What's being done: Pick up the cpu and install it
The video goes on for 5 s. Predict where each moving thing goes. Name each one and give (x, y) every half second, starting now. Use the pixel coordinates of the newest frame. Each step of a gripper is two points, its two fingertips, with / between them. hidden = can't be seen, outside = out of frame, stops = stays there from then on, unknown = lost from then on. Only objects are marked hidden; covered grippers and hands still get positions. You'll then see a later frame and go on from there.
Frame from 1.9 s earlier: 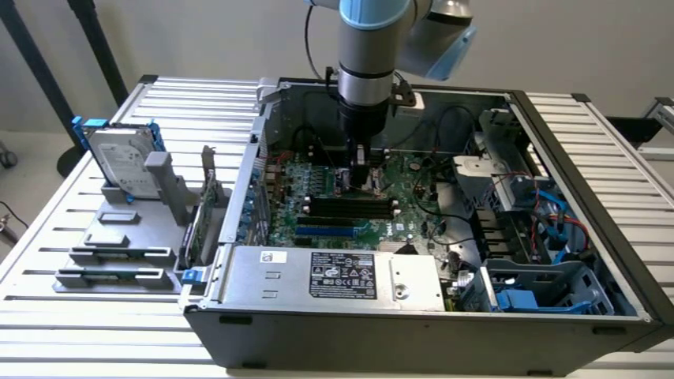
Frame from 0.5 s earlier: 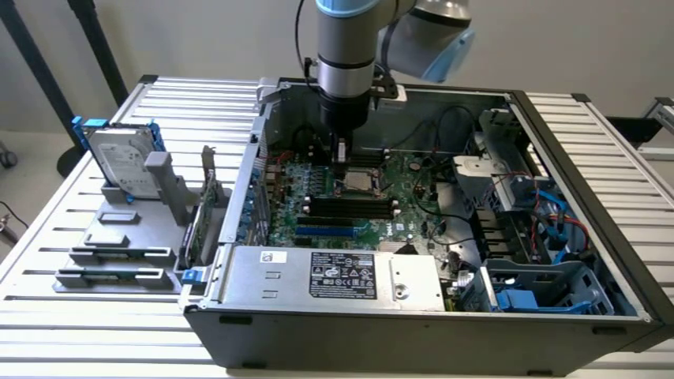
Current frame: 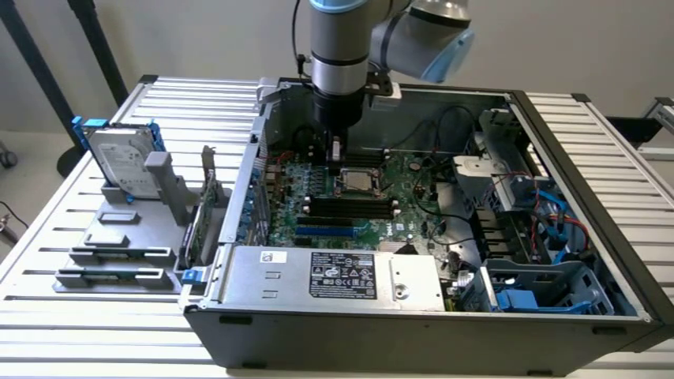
gripper: (335, 173)/(335, 173) (334, 173)/(334, 173) (334, 173)/(334, 173) (334, 173)/(334, 173) (340, 173)/(340, 173) (353, 169)/(353, 168) (364, 161)/(364, 161) (378, 157)/(378, 157) (392, 154)/(392, 154) (406, 152)/(406, 152) (418, 153)/(418, 153)

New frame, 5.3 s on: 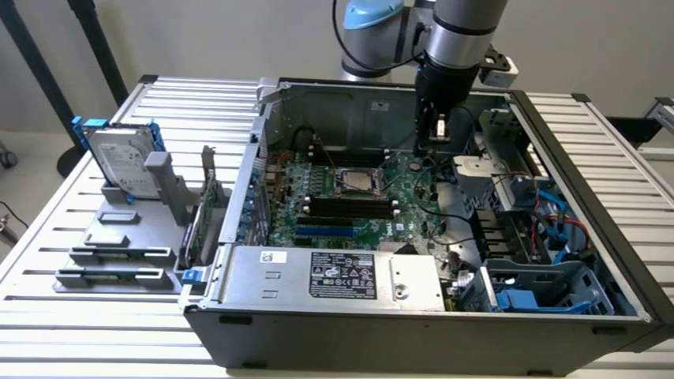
metal CPU socket lever: (394, 180) (394, 180) (394, 180) (394, 180) (388, 175) (382, 169) (378, 168) (375, 168) (370, 170) (365, 172) (363, 176)
gripper: (419, 155)/(419, 155) (418, 160)/(418, 160) (415, 164)/(415, 164) (411, 166)/(411, 166) (405, 164)/(405, 163) (399, 162)/(399, 162) (391, 161)/(391, 161) (382, 160)/(382, 160) (373, 161)/(373, 161) (362, 164)/(362, 163) (354, 166)/(354, 166)

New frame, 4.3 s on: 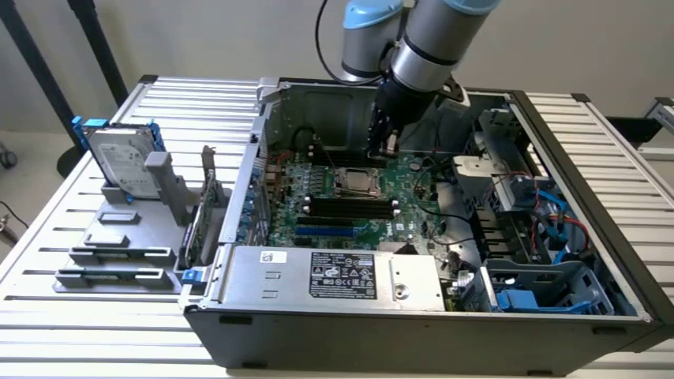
metal CPU socket lever: (366, 171) (364, 174) (361, 178) (358, 182) (358, 185) stops
gripper: (366, 162)/(366, 162) (358, 165)/(358, 165) (348, 167)/(348, 167) (342, 170)/(342, 170) (340, 173)/(340, 172) (340, 175)/(340, 175) (339, 178)/(339, 177) (338, 178)/(338, 178) (338, 178)/(338, 178) (337, 175)/(337, 175) (332, 174)/(332, 173)

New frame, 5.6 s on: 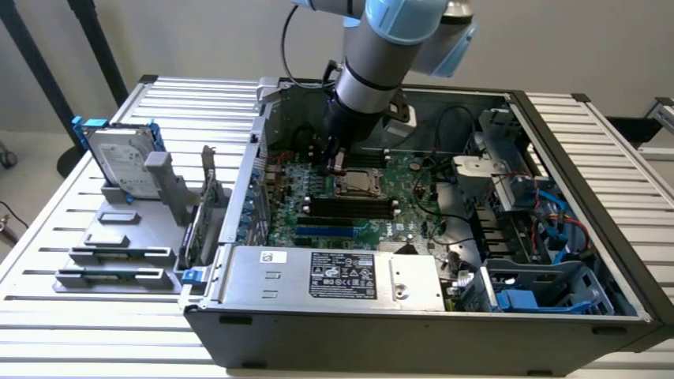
gripper: (323, 173)/(323, 173) (321, 172)/(321, 171) (321, 170)/(321, 170) (321, 169)/(321, 169) (321, 168)/(321, 168) (320, 168)/(320, 167) (314, 167)/(314, 167) (312, 166)/(312, 166) (313, 165)/(313, 164) stops

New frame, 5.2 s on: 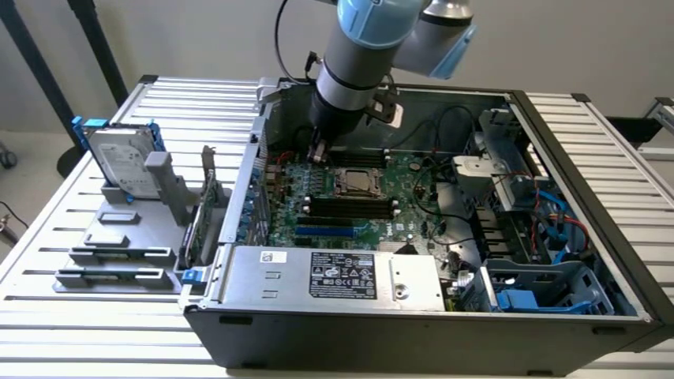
gripper: (315, 159)/(316, 158) (313, 156)/(313, 155) (313, 150)/(313, 150) (313, 147)/(313, 147) stops

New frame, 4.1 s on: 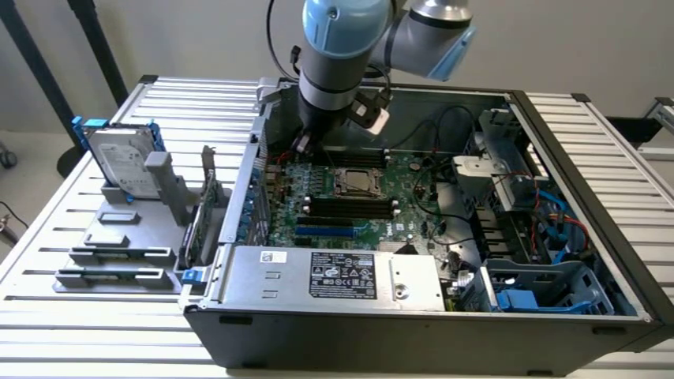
metal CPU socket lever: (326, 154) (328, 153) (330, 153) (332, 152) (334, 152) (343, 156) (349, 159) stops
gripper: (316, 146)/(316, 146) (316, 145)/(316, 145) (318, 145)/(318, 144) (321, 144)/(321, 144) (325, 144)/(325, 144) (332, 144)/(332, 143) (342, 145)/(343, 145) (343, 149)/(343, 149) (343, 152)/(343, 152) (342, 156)/(343, 155) (342, 158)/(342, 158)

